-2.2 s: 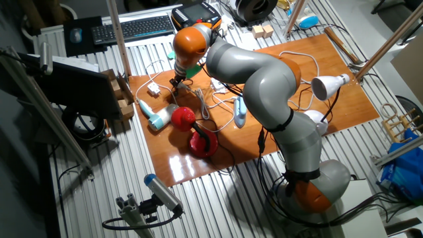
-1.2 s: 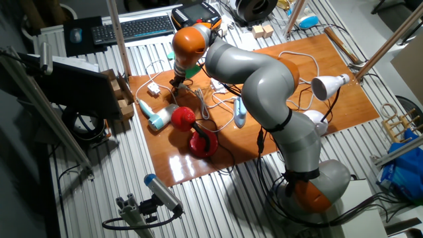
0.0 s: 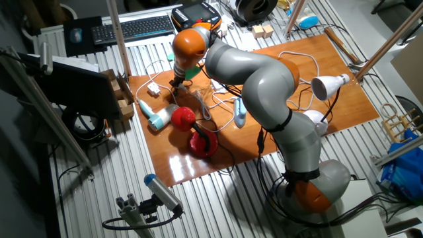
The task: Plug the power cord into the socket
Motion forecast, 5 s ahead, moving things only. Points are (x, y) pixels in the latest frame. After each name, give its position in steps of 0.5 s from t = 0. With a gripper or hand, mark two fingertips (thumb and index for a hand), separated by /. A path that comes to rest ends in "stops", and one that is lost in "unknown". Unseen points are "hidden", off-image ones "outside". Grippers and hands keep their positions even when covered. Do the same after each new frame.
white power cord plug: (181, 87) (181, 87) (182, 82) (185, 78) (190, 80) (194, 81) (196, 81) (196, 81) (195, 81) (196, 80) (204, 80)
gripper: (176, 85)/(180, 82) (177, 85)/(180, 82) (178, 80)/(181, 78) (181, 76)/(185, 74) (187, 78)/(190, 76) (191, 80)/(194, 78) (192, 80)/(195, 78) (192, 80)/(196, 79) (192, 80)/(196, 79) (193, 79)/(197, 78) (201, 78)/(205, 77)

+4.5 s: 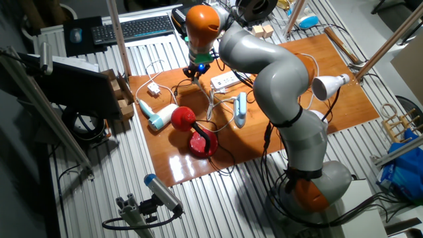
white power cord plug: (196, 80) (204, 80) (212, 78) (217, 76) (220, 76) (220, 76) (222, 76) (224, 77) (226, 77) stops
gripper: (193, 79)/(197, 78) (201, 78)/(205, 77) (210, 76)/(214, 74) (215, 74)/(219, 73) (218, 74)/(222, 73) (218, 74)/(221, 73) (218, 74)/(221, 73) (222, 75)/(226, 74) stops

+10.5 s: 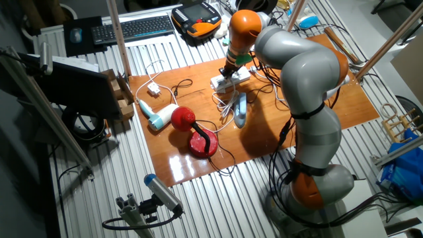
gripper: (225, 78)/(229, 76) (225, 78)/(229, 77) (225, 78)/(229, 77) (225, 79)/(228, 78) (225, 79)/(228, 78) (224, 80)/(228, 79) (224, 81)/(229, 79) (223, 79)/(231, 76) (227, 74)/(235, 71) (232, 70)/(238, 68) (238, 67)/(238, 67)

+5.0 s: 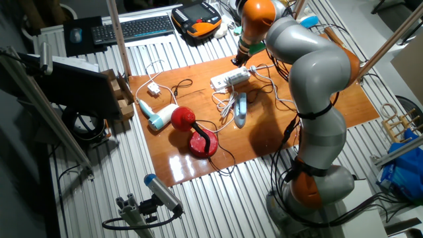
human hand: outside (152, 7)/(150, 13) (155, 9)/(154, 15) (161, 11)/(159, 20) stops

